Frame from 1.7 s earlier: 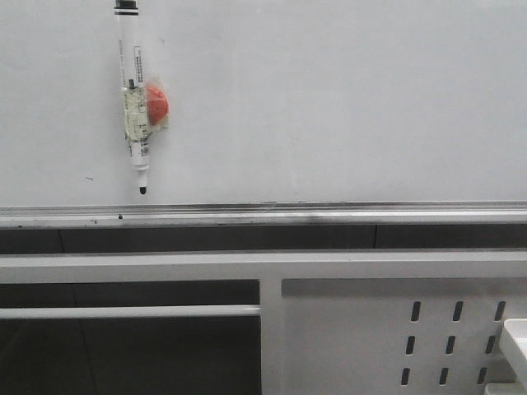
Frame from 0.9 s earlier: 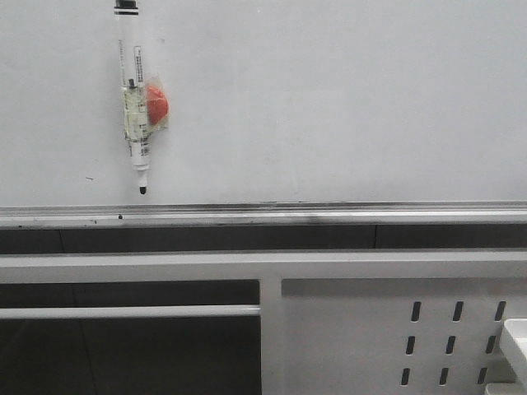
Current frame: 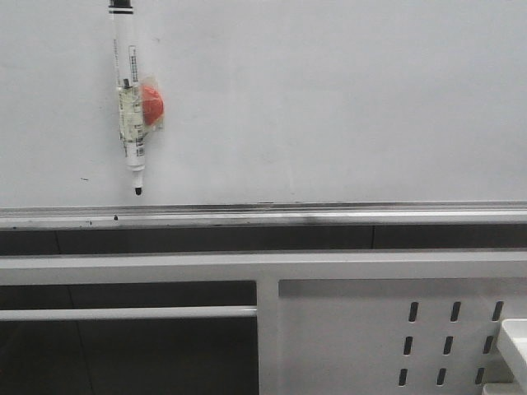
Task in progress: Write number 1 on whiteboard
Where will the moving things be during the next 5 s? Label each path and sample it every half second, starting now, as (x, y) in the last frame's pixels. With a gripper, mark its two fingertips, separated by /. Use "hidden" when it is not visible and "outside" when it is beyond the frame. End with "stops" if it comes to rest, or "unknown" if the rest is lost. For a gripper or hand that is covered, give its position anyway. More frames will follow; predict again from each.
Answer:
left gripper: outside outside outside outside outside (120, 195)/(72, 235) (166, 150)/(131, 181) (179, 161)/(149, 191) (184, 162)/(153, 191) (188, 162)/(158, 192) (180, 158)/(160, 186)

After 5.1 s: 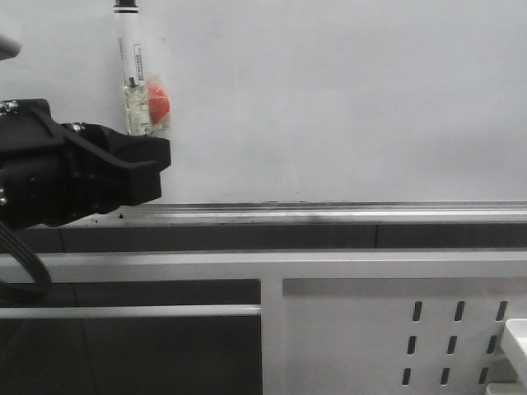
white marker with taped red magnet: (136, 97) (165, 129) (197, 174) (218, 193) (231, 175) (246, 148) (239, 138) (315, 79) (354, 29) (367, 1) (353, 4)
left gripper: (168, 153)/(158, 179) (195, 194)/(182, 203) (187, 215)/(193, 239) (179, 210)/(199, 253) (193, 190)/(213, 236) (210, 165)/(233, 211) (200, 155)/(231, 235) (116, 69)/(142, 128) (59, 22)/(78, 56) (29, 0)/(43, 18) outside
right gripper: outside outside (410, 122)/(418, 107) (318, 129)/(326, 116) (259, 135)/(264, 122) (266, 137)/(265, 122) (258, 126)/(256, 111) (340, 69)/(336, 52) outside outside outside

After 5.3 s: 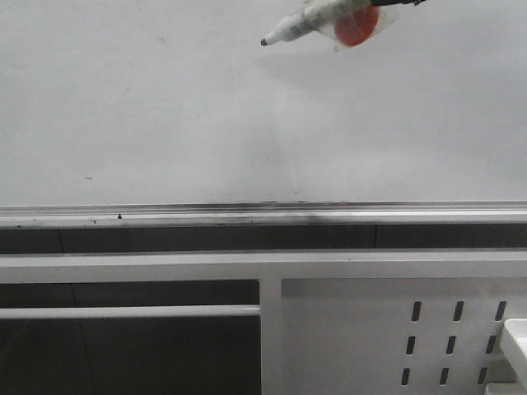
white marker with taped red magnet: (344, 6) (333, 3) (322, 1) (309, 42) (296, 95) (263, 95) (216, 61) (186, 58) (187, 52) (170, 46) (130, 55)
left gripper: outside outside outside outside outside outside (70, 69)/(100, 125) (156, 84)/(178, 136) (152, 87)/(177, 128) (145, 96)/(166, 127) (123, 117)/(132, 133)
right gripper: (375, 0)/(369, 0) outside outside outside (295, 114)/(301, 89) (271, 89)/(272, 67) (231, 46)/(223, 31) (201, 44)/(189, 27) (201, 39)/(188, 21) (199, 37)/(185, 19) outside

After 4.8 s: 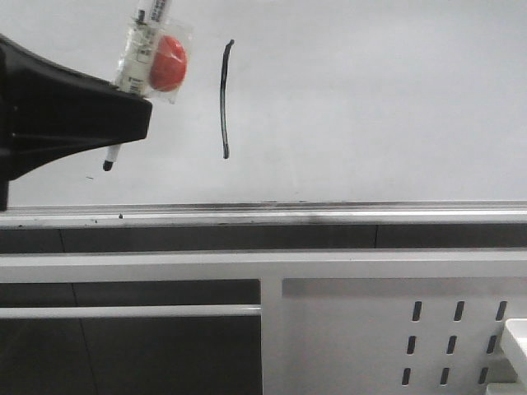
white marker with taped red magnet: (146, 38) (106, 83) (67, 127) (82, 116) stops
left gripper: (132, 102)/(148, 118) (109, 141)/(106, 155) (86, 180)/(64, 192) (110, 167)/(93, 188) (104, 167)/(85, 188) (89, 171)/(67, 188) (75, 175)/(49, 188) (62, 165)/(31, 174) (53, 153)/(16, 160) outside outside

